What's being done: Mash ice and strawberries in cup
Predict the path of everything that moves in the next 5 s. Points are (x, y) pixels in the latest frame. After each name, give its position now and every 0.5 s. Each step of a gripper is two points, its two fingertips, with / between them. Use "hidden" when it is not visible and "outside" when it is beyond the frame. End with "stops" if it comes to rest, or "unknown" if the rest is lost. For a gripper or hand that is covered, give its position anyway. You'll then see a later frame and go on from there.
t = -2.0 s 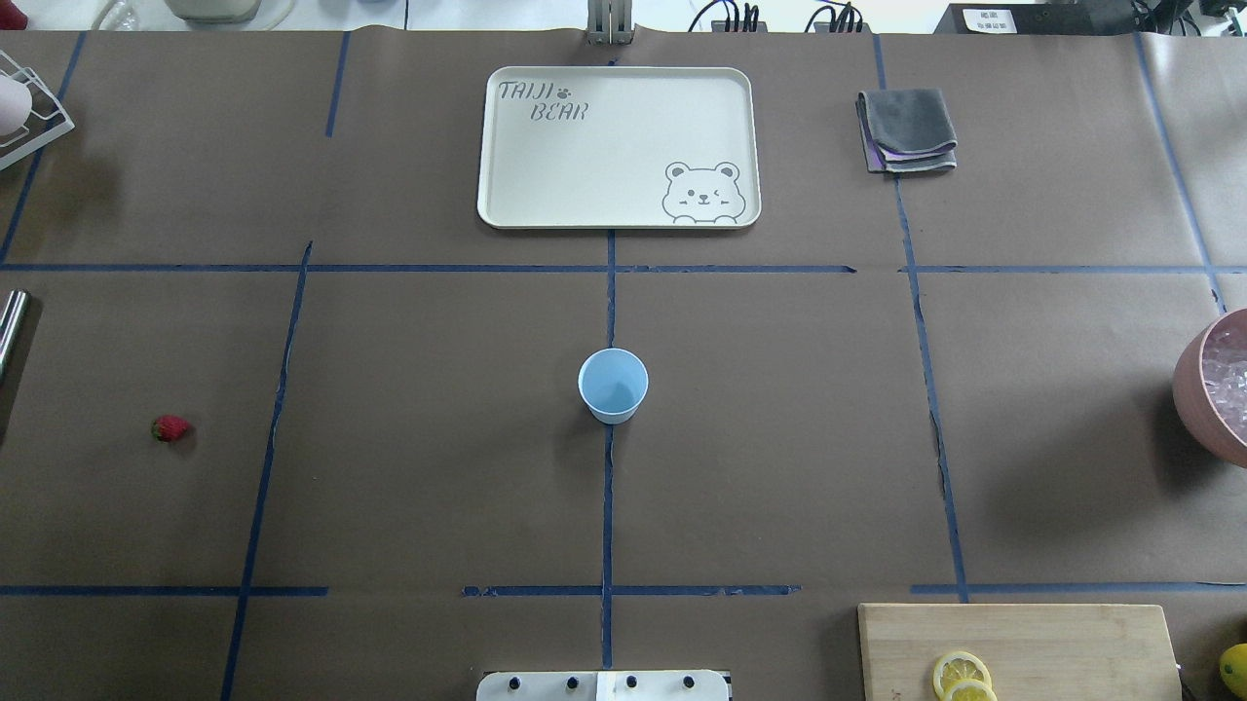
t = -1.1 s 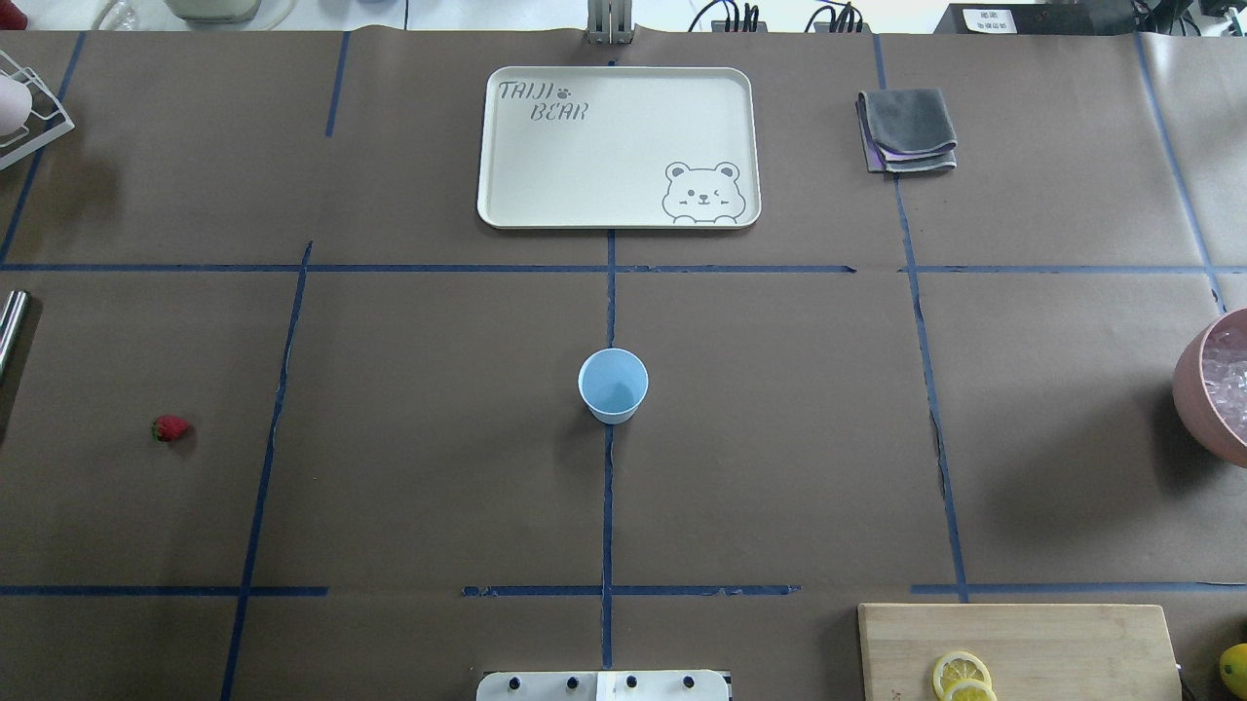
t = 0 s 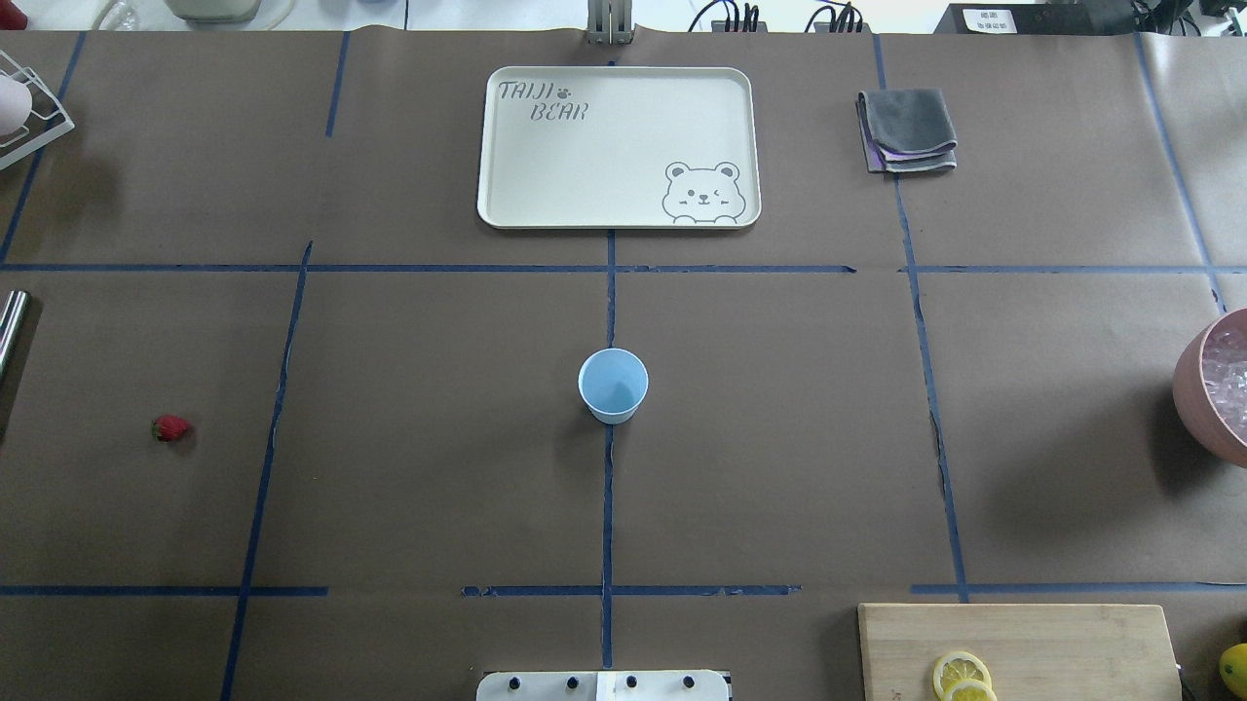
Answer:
clear ice cube: (1235, 399) (1235, 399) (1235, 399) (1235, 399) (1235, 399) (1235, 399) (1235, 399) (1238, 402) (1242, 408) (1209, 380) (1136, 345)
robot's right gripper: outside outside (1243, 368)/outside (1236, 379)/outside (1235, 389)/outside (1237, 392)/outside (1230, 395)/outside (1232, 398)/outside (1245, 403)/outside (1230, 375)/outside (1136, 330)/(1158, 340)

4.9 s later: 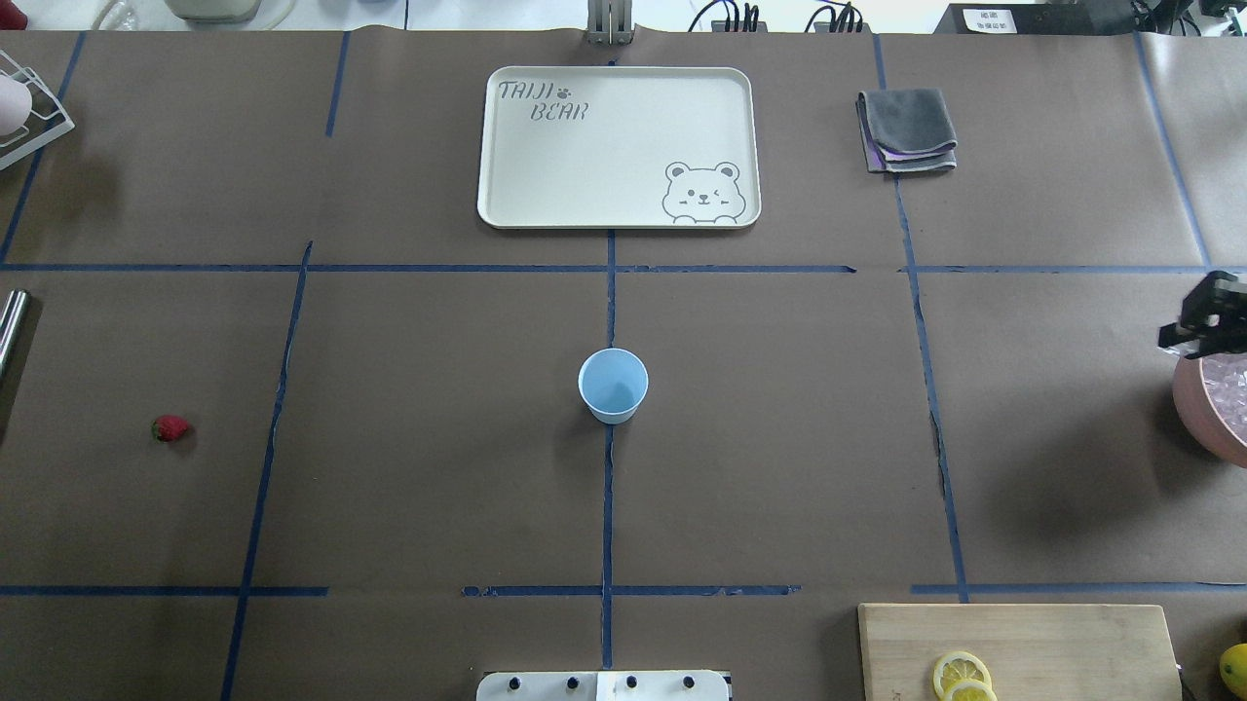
clear ice cube: (1173, 349) (895, 324) (663, 355) (622, 363) (615, 380) (612, 393) stops
robot's right gripper: (1160, 339)/(1182, 348) (893, 308)/(913, 321) (654, 349)/(672, 363) (614, 355)/(633, 369) (592, 349)/(642, 385) (680, 298)/(744, 347) (957, 269)/(1029, 304) (1205, 315)/outside outside outside (1241, 371)/outside

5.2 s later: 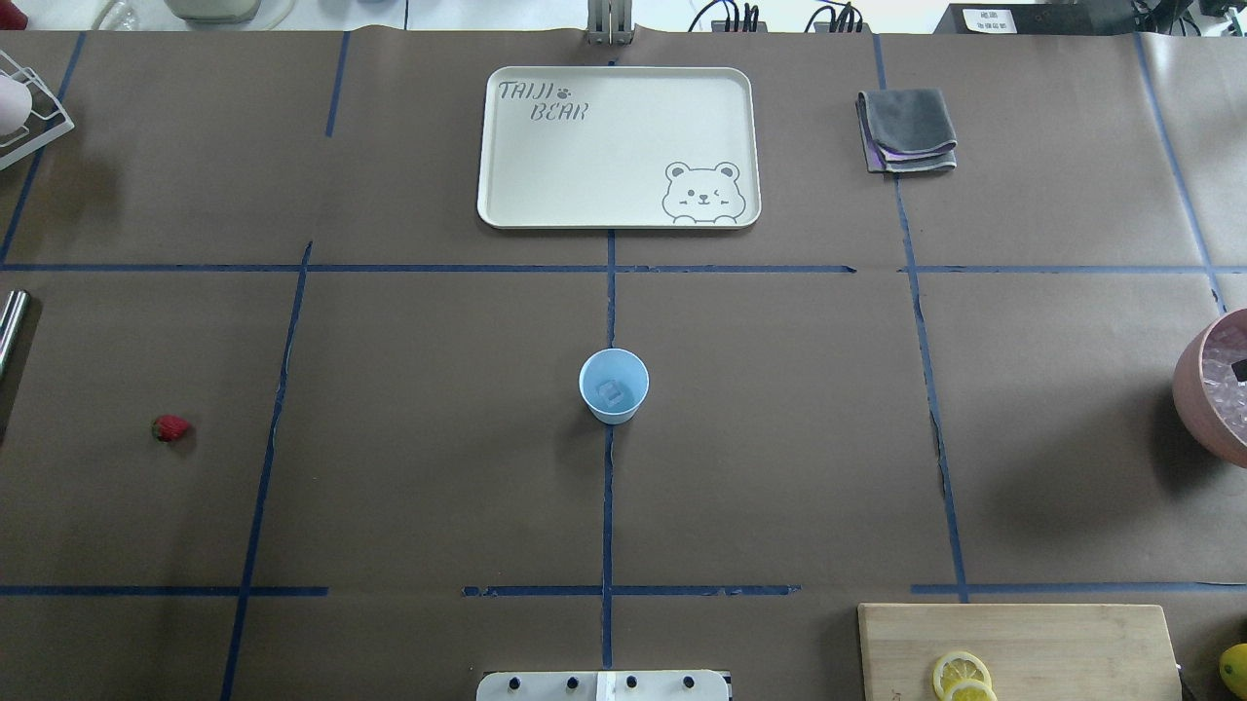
clear ice cube: (1239, 384) (1239, 384) (1239, 384) (1240, 379) (1231, 354) (1038, 306) (756, 346) (635, 378) (607, 383) stops
robot's right gripper: (1242, 374)/outside (1243, 378)/outside (1237, 374)/outside (1245, 374)/outside (1233, 343)/outside (1028, 297)/(1048, 303) (729, 339)/(749, 350) (613, 386)/(633, 396) (610, 380)/(630, 390) (612, 373)/(639, 388) (619, 353)/(676, 385)

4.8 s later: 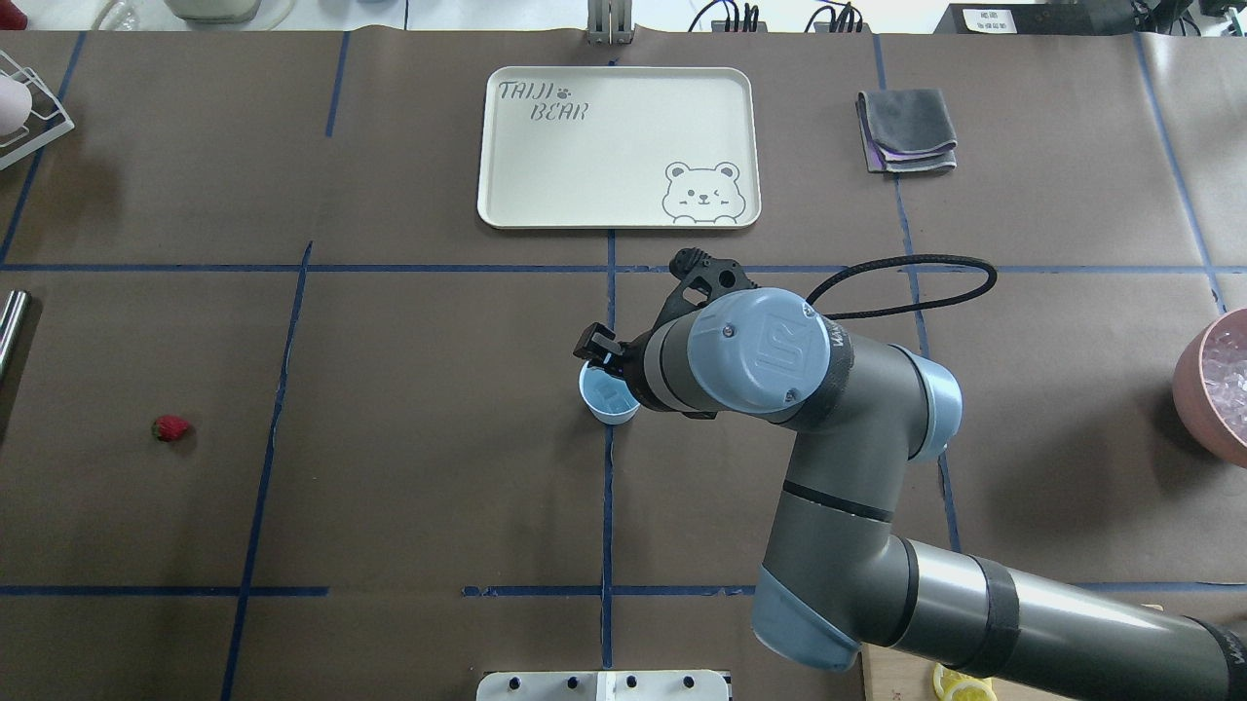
robot's right gripper: (600, 363)/(655, 393) (724, 333)/(782, 364) (965, 306)/(1030, 329) (1189, 307)/outside outside outside outside outside outside outside outside

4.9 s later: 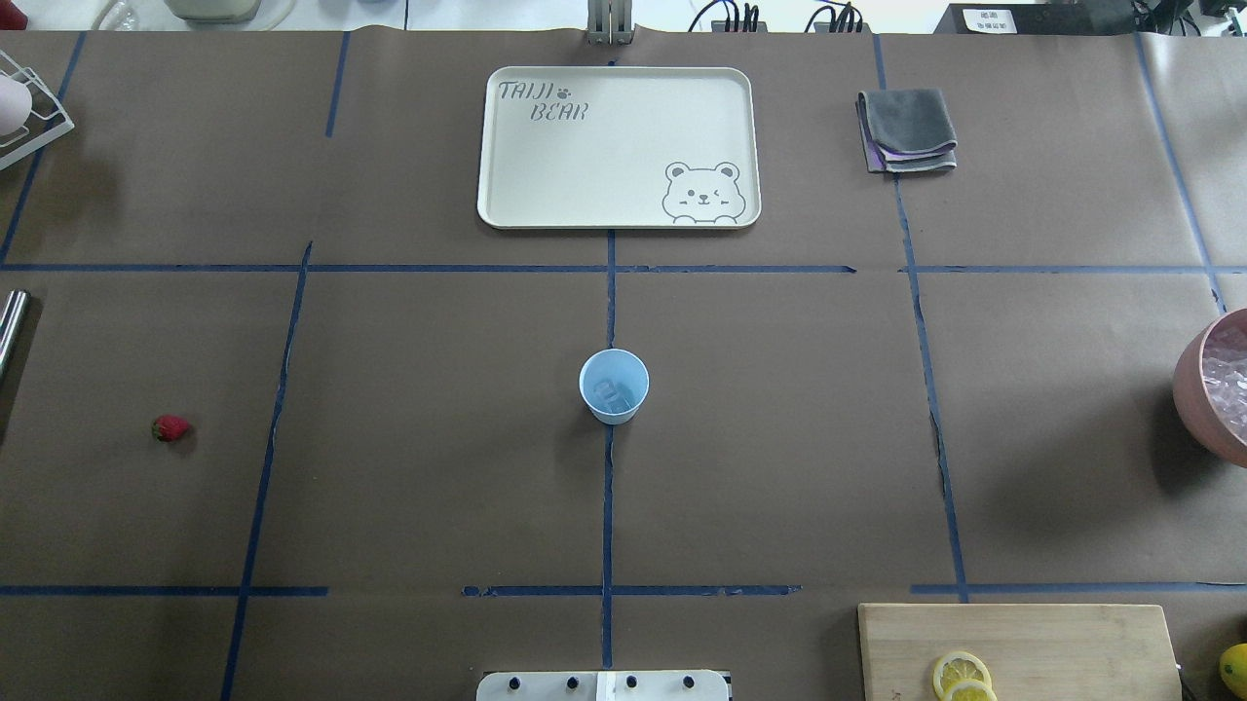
clear ice cube: hidden (1171, 306) (949, 289) (664, 338) (618, 361) (609, 390) (610, 403) stops
robot's left gripper: outside outside outside outside outside outside outside outside outside/(68, 401) (95, 431)/(170, 433) (129, 432)/(202, 434)
robot's right gripper: outside (1182, 297)/(1202, 308) (873, 278)/(891, 295) (646, 325)/(662, 342) (607, 356)/(624, 372) (600, 350)/(634, 381) (630, 297)/(689, 352) (827, 251)/(897, 294) (943, 246)/(1018, 281) stops

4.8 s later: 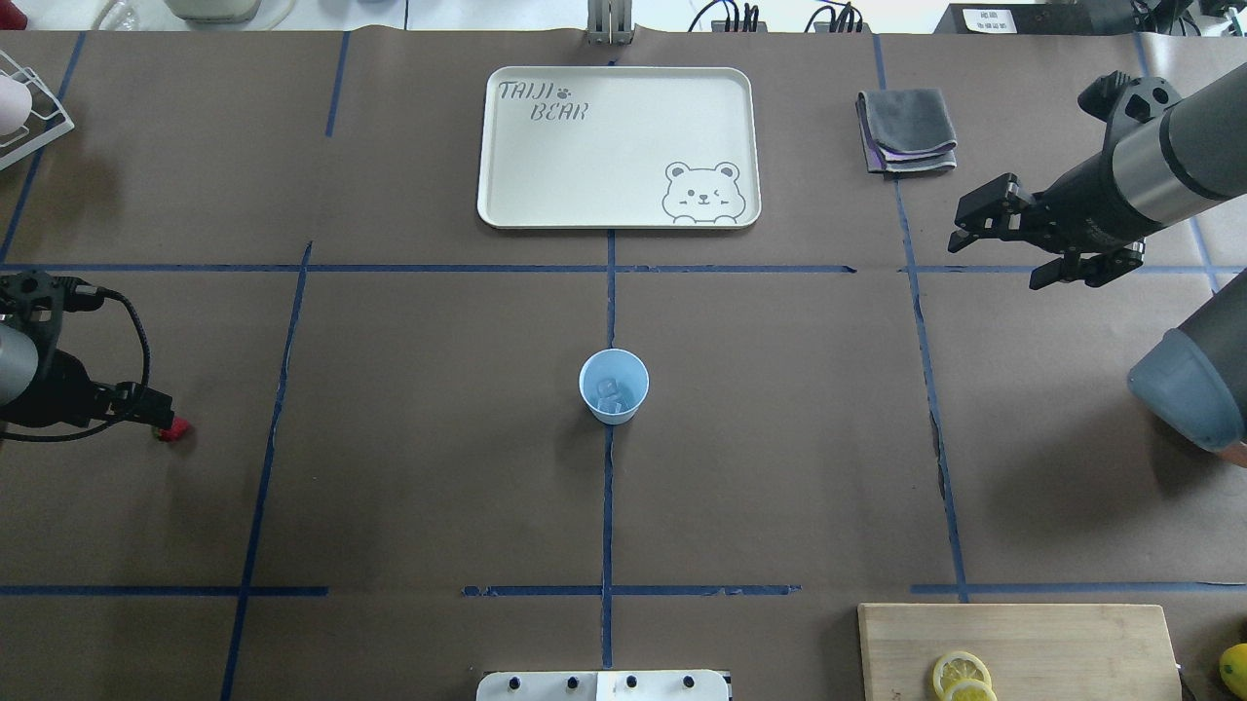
red strawberry: (169, 426) (169, 426) (172, 426) (260, 407) (348, 388) (436, 369) (572, 362) (603, 370) (607, 382) stops
robot's left gripper: (119, 432)/(194, 434) (138, 436)/(210, 436) (154, 435)/(215, 435) (180, 435)/(205, 435) (271, 401)/(295, 397) (503, 371)/(529, 363) (586, 361)/(612, 353) (595, 361)/(621, 353) (580, 366)/(636, 349) (529, 351)/(595, 334) (326, 333)/(392, 337)
robot's right gripper: (951, 247)/(1026, 280) (951, 246)/(1026, 280) (949, 246)/(1024, 279) (947, 245)/(1022, 278) (947, 243)/(1022, 277) (953, 239)/(1028, 273) (957, 238)/(1033, 272) (960, 237)/(1035, 272) (961, 238)/(1036, 273) (995, 226)/(1071, 260) (1098, 224)/(1177, 250)

